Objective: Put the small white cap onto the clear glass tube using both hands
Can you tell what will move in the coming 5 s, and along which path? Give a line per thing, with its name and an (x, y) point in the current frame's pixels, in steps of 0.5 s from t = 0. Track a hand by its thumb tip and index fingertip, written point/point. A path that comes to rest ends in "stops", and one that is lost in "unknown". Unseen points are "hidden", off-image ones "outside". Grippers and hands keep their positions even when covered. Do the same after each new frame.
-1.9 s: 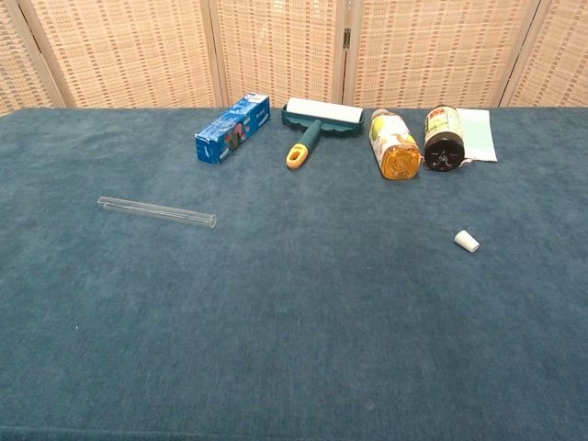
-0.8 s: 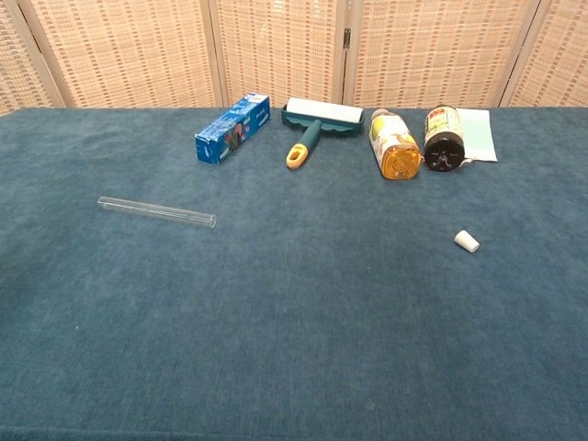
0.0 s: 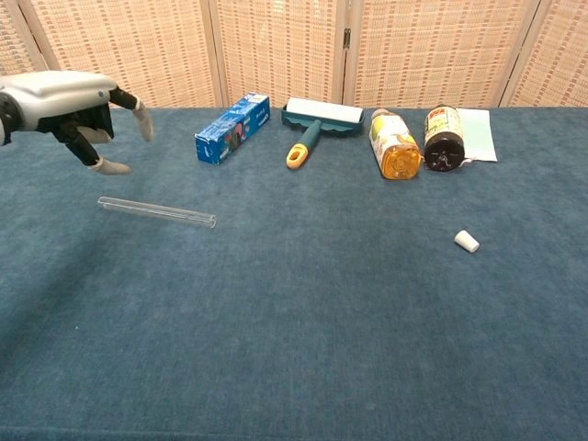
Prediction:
clear glass tube: (157, 211) (157, 211) (157, 211) (157, 212) (156, 211) (144, 190) (129, 174) (123, 172) (127, 173) (126, 176) (127, 179)
small white cap: (467, 242) (467, 242) (467, 242) (467, 242) (467, 242) (467, 242) (467, 242) (467, 242) (467, 242) (469, 244) (478, 249)
left robot hand: (129, 170)/(149, 139) (151, 200)/(165, 177) (159, 210)/(169, 195) (163, 217)/(169, 208) (163, 217)/(168, 209) (149, 196)/(155, 186) (132, 180)/(140, 169) (126, 177)/(133, 166) (130, 179)/(138, 168) (128, 182)/(136, 172) (129, 184)/(137, 174)
right robot hand: outside outside outside outside outside outside (549, 175)/(499, 192) (508, 194)/(468, 212) (491, 211)/(456, 231) (495, 219)/(458, 238) (516, 217)/(479, 219)

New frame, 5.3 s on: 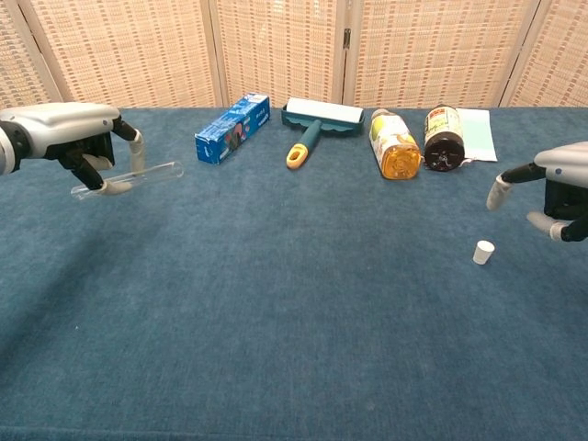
clear glass tube: (128, 181) (131, 183) (131, 184) (129, 185) (130, 179) (143, 160) (186, 139) (225, 134) (233, 137) (236, 139) (240, 140)
small white cap: (483, 252) (483, 252) (483, 252) (483, 252) (481, 238) (467, 187) (410, 73) (350, 60) (318, 62) (307, 70) (300, 75)
left robot hand: (130, 186)/(138, 175) (133, 188)/(142, 178) (134, 189)/(142, 179) (132, 191)/(140, 180) (133, 184)/(140, 173) (145, 164)/(152, 152) (188, 141)/(193, 128) (225, 138)/(230, 127) (233, 141)/(237, 131) (236, 142)/(240, 132) (241, 143)/(244, 133)
right robot hand: (529, 216)/(491, 208) (540, 258)/(495, 206) (511, 262)/(487, 231) (489, 257)/(476, 240) (485, 242)/(475, 229) (471, 190)/(463, 177) (414, 77)/(409, 61) (355, 63)/(350, 48) (323, 66)/(318, 50) (311, 73)/(308, 56) (304, 79)/(301, 62)

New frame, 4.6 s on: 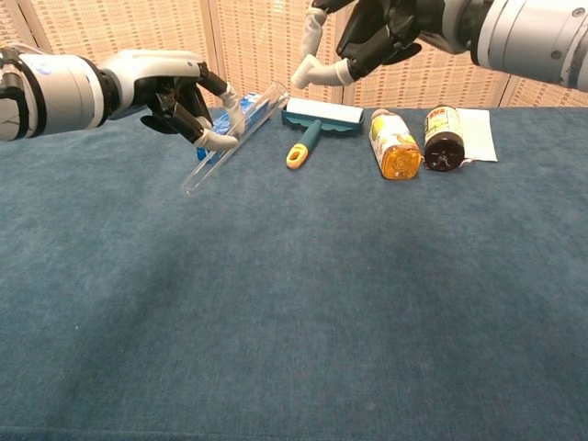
clear glass tube: (236, 139) (241, 141) (241, 146) (242, 150) (242, 152) (237, 152) (227, 152) (207, 160) (213, 188) (222, 214) (224, 221)
small white cap: (306, 72) (299, 76) (292, 84) (286, 90) (283, 93) (287, 99) (289, 114) (273, 140) (281, 192) (285, 223) (286, 229)
left robot hand: (236, 142)/(240, 132) (242, 143)/(245, 133) (244, 147)/(247, 137) (246, 148)/(249, 138) (247, 146)/(249, 137) (245, 147)/(247, 137) (237, 150)/(239, 140) (216, 160)/(220, 150) (225, 194)/(230, 183) (232, 220)/(236, 209) (230, 227)/(238, 213)
right robot hand: (310, 74)/(307, 58) (303, 80)/(300, 63) (297, 87)/(294, 71) (289, 93)/(287, 76) (285, 96)/(283, 80) (285, 108)/(281, 83) (294, 113)/(281, 71) (334, 88)/(311, 35) (399, 79)/(373, 24) (410, 82)/(385, 28) (411, 83)/(387, 30)

